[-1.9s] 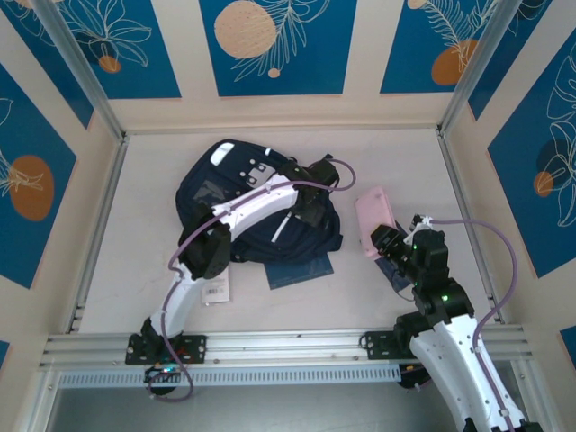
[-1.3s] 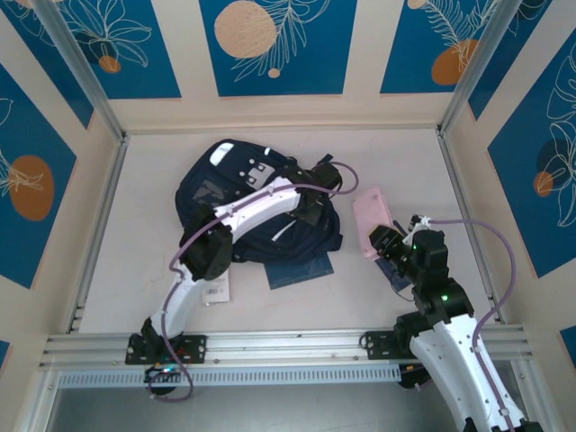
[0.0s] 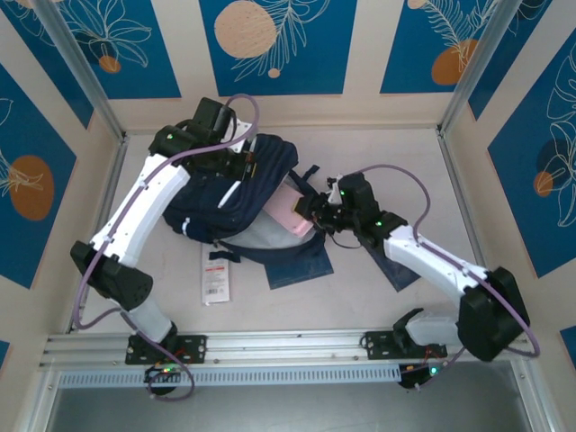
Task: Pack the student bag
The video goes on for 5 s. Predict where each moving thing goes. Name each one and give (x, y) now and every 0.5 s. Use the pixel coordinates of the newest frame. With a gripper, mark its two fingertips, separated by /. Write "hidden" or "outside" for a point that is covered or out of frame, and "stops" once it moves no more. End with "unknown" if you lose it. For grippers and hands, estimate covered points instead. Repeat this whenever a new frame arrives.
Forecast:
navy backpack: (244, 200) (248, 202) (249, 200) (243, 191) (223, 173) (225, 173) (220, 175) stops
pink pencil case: (283, 206) (265, 189) hidden hidden hidden hidden hidden hidden hidden hidden hidden
white stationery package: (215, 266) (215, 266) (215, 266) (215, 266) (215, 266) (215, 266) (215, 266) (215, 266) (218, 268) (232, 276) (242, 286)
robot's left gripper: (251, 170)/(251, 170) (252, 169)/(252, 169) (256, 169)/(256, 169) (249, 159)/(249, 159) (228, 136)/(228, 136) (221, 134)/(234, 131) (199, 183)/(219, 177) (191, 255)/(211, 246) (202, 267)/(219, 260) (223, 275)/(238, 273) (218, 280)/(227, 278)
robot's right gripper: (293, 208)/(298, 214) (270, 186)/(275, 193) (252, 178)/(257, 186) (237, 166)/(253, 183) (265, 171)/(285, 182) (295, 198)/(315, 205) (305, 222)/(326, 227) (302, 248)/(322, 251) (300, 254)/(318, 257) (281, 265)/(300, 266) (251, 265)/(265, 268)

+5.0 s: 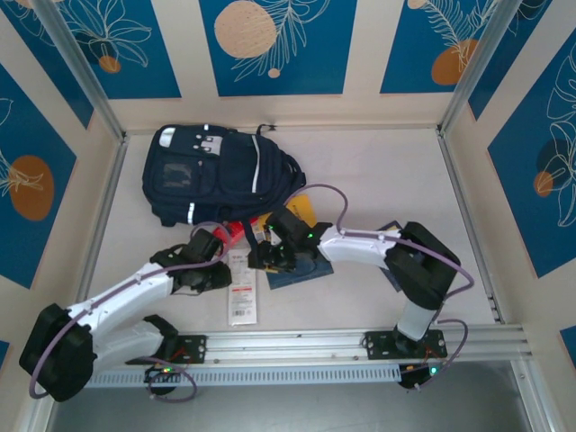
white stationery package: (242, 286) (242, 286) (237, 286) (251, 267) (273, 247) (276, 251) (274, 254) (270, 239) (264, 225) stops
robot's left gripper: (218, 281)/(226, 279) (219, 287)/(223, 286) (219, 288)/(224, 286) (210, 262)/(232, 258) (239, 247)/(256, 247) (262, 241)/(268, 241) (274, 245)/(274, 245) (269, 226)/(269, 226) (256, 208)/(256, 208) (253, 209)/(253, 209) (253, 212)/(256, 209)
robot's right gripper: (251, 266)/(264, 268) (244, 273)/(257, 275) (243, 276)/(244, 276) (254, 261)/(254, 261) (285, 235)/(285, 235) (286, 245)/(286, 245) (282, 247)/(282, 247) (283, 247)/(290, 248) (278, 244)/(282, 247) (273, 234)/(274, 235) (278, 231)/(278, 232)

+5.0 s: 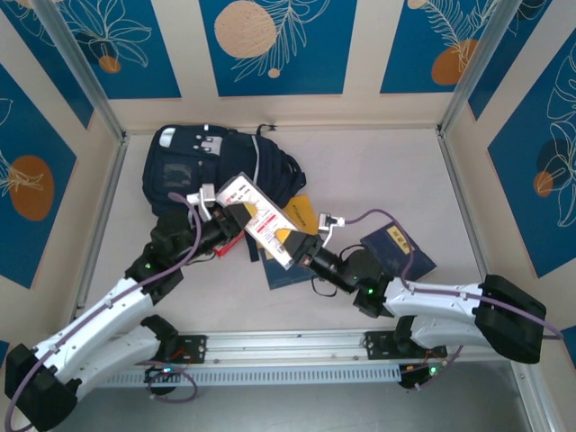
navy backpack: (220, 175) (220, 175) (220, 175) (220, 175) (225, 174) (235, 173) (239, 184) (232, 174) (235, 177) (235, 206) (235, 203)
white stationery package: (261, 221) (317, 215) (337, 223) (346, 228) (340, 223) (334, 212) (309, 205) (303, 192) (300, 190) (277, 208) hidden
red stationery package: (230, 232) (230, 232) (230, 232) (230, 232) (232, 232) (235, 231) (237, 240) (237, 242) (237, 242) hidden hidden
yellow notebook: (281, 222) (281, 222) (281, 222) (281, 222) (282, 224) (286, 227) (288, 248) (289, 254) stops
blue notebook with yellow label: (296, 262) (296, 262) (296, 262) (296, 262) (296, 264) (295, 270) (290, 295) (289, 301) stops
robot's left gripper: (253, 212)/(255, 209) (246, 186)/(268, 182) (252, 165)/(272, 165) (260, 165)/(273, 166) (263, 167)/(263, 167) (249, 145)/(249, 145) (241, 158)/(241, 158) (226, 133)/(226, 133) (231, 132)/(231, 132) (220, 158)/(220, 158) (228, 154)/(228, 154)
robot's right gripper: (278, 231)/(278, 232) (326, 223)/(327, 224) (348, 233)/(350, 234) (353, 235)/(355, 236) (349, 235)/(351, 235) (348, 217)/(349, 218) (322, 208)/(324, 208) (316, 195)/(318, 195) (317, 191)/(319, 192) (291, 211)/(293, 212) (262, 200)/(263, 201)

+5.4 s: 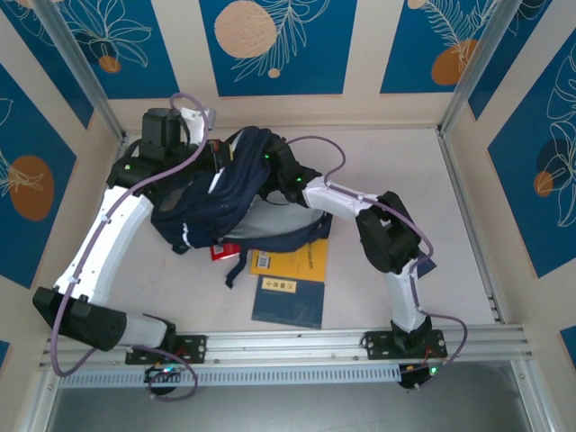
navy backpack: (236, 194) (227, 185) (223, 180) stops
red stationery package: (237, 242) (237, 242) (237, 242) (237, 242) (237, 242) (236, 242) (233, 241) (241, 237) (256, 228) (263, 220) (263, 217)
robot's left gripper: (231, 151)/(231, 151) (217, 138)/(217, 138) (213, 122)/(213, 122) (203, 174)/(215, 166) (199, 242)/(206, 236) (205, 249)/(210, 244) (207, 249)/(211, 245) (206, 242)/(219, 231) (220, 235)/(234, 219) (228, 232)/(241, 216) (241, 225)/(250, 213)
robot's right gripper: (232, 179)/(234, 181) (235, 169)/(253, 181) (275, 187)/(293, 191) (271, 222)/(282, 223) (265, 230)/(274, 233) (259, 230)/(268, 234) (252, 234)/(256, 236) (261, 229)/(261, 229) (282, 227)/(282, 227) (292, 219)/(292, 219) (285, 226)/(285, 226)

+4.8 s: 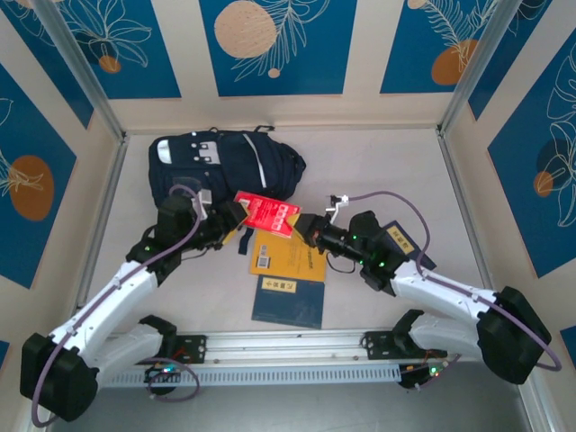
navy backpack: (223, 180) (223, 180) (223, 180) (223, 180) (223, 180) (223, 180) (223, 180) (222, 176) (220, 166) (227, 186) (233, 204)
red stationery package: (266, 214) (260, 219) (261, 217) (264, 216) (303, 212) (328, 222) (345, 232) (347, 230) (343, 224) (331, 220) (316, 218)
robot's left gripper: (236, 229)/(249, 213) (245, 215)/(246, 213) (248, 210)/(249, 210) (250, 213)/(251, 210) (236, 222)/(251, 209) (246, 157)/(264, 152) (254, 158)/(266, 154) (259, 155)/(259, 155) (214, 116)/(214, 116) (224, 158)/(224, 158) (242, 172)/(242, 172)
robot's right gripper: (289, 220)/(289, 220) (283, 228)/(283, 228) (286, 219)/(288, 226) (277, 218)/(278, 219) (313, 217)/(313, 217) (354, 225)/(354, 226) (358, 234)/(359, 235) (359, 233)/(360, 234) (359, 225)/(360, 226) (366, 216)/(366, 216) (331, 217)/(331, 218)

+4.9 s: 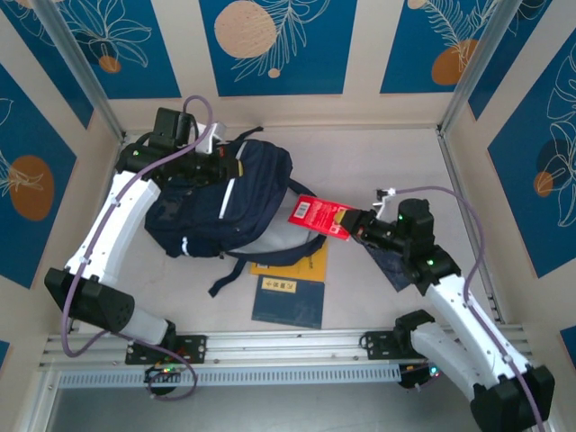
red stationery package: (321, 217) (293, 220) hidden hidden hidden hidden hidden hidden hidden hidden hidden
yellow notebook: (289, 254) (289, 254) (289, 254) (289, 254) (289, 254) (289, 254) (290, 252) (295, 246) (299, 240) stops
robot's left gripper: (242, 172)/(242, 172) (244, 173)/(244, 173) (242, 173)/(242, 173) (240, 169)/(240, 169) (227, 164)/(227, 164) (229, 164)/(229, 164) (231, 199)/(245, 194) (228, 253)/(242, 251) (241, 271)/(255, 271) (247, 287)/(261, 289) (255, 290)/(264, 291)
robot's right gripper: (337, 216)/(337, 217) (294, 213)/(294, 214) (247, 200)/(248, 201) (211, 200)/(219, 206) (236, 197)/(253, 207) (287, 207)/(302, 214) (294, 263)/(302, 262) (273, 281)/(273, 281) (299, 266)/(304, 266) (322, 297)/(336, 301) (318, 298)/(328, 303)

